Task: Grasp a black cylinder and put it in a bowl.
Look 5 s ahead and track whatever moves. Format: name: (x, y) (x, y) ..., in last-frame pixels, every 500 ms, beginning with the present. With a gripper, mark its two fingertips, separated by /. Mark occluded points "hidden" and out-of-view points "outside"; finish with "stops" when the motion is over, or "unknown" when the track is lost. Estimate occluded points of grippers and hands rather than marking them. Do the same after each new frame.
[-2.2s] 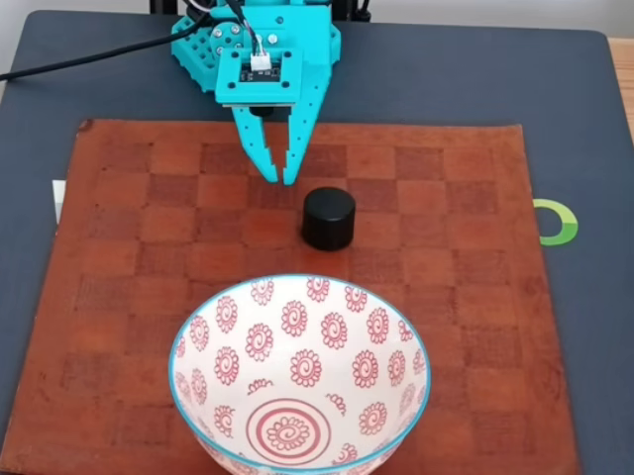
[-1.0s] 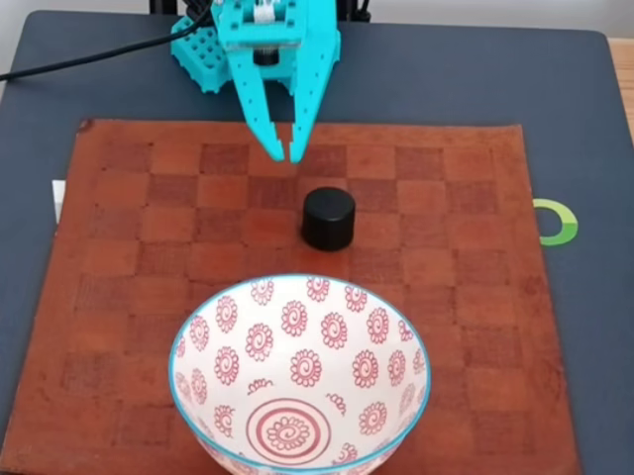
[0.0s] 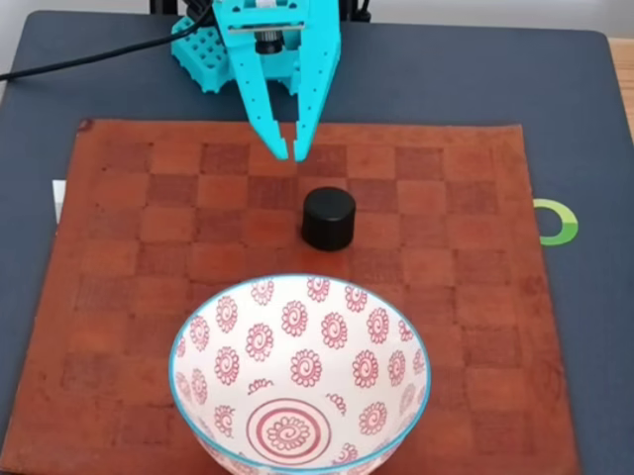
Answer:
black cylinder: (329, 219) (329, 219) (329, 219) (329, 219) (329, 219) (329, 219) (330, 219) (337, 219) (337, 222) (341, 219) (350, 213)
turquoise gripper: (284, 158)/(299, 160) (284, 158)/(299, 160) (283, 157)/(298, 159) (276, 188)/(319, 186) (269, 219)/(340, 213) (275, 224)/(363, 214) (281, 224)/(366, 214) (306, 226)/(367, 215) (306, 227)/(368, 216) (310, 224)/(372, 213) (317, 218)/(381, 208)

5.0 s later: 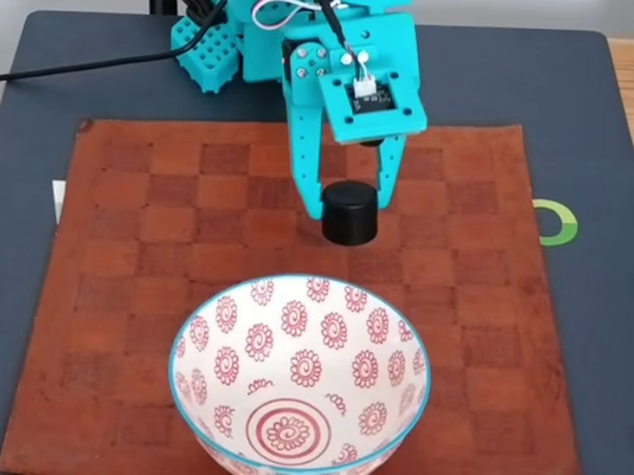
black cylinder: (350, 213) (332, 253) (313, 293) (295, 333) (299, 431) (282, 395) (293, 420) (287, 407) stops
turquoise gripper: (317, 218)/(381, 208) (298, 256)/(365, 249) (279, 295)/(349, 290) (260, 333)/(333, 331) (237, 347)/(334, 347) (269, 275)/(364, 270) (271, 233)/(359, 225) (279, 218)/(361, 208) (293, 209)/(372, 195) (311, 195)/(392, 175) (322, 171)/(406, 148)

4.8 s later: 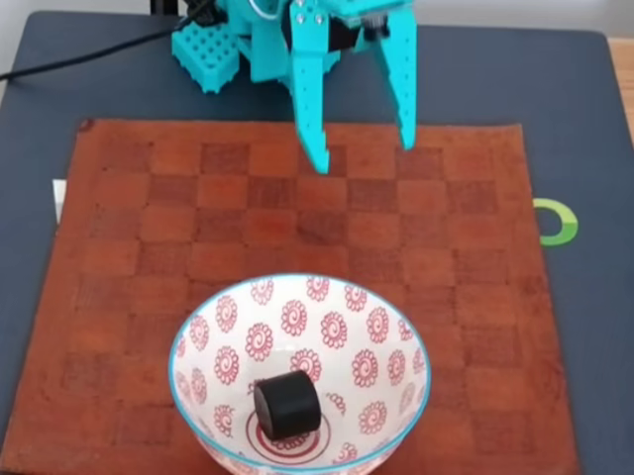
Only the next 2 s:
black cylinder: (287, 405) (292, 417) (294, 421) (291, 412) (292, 415)

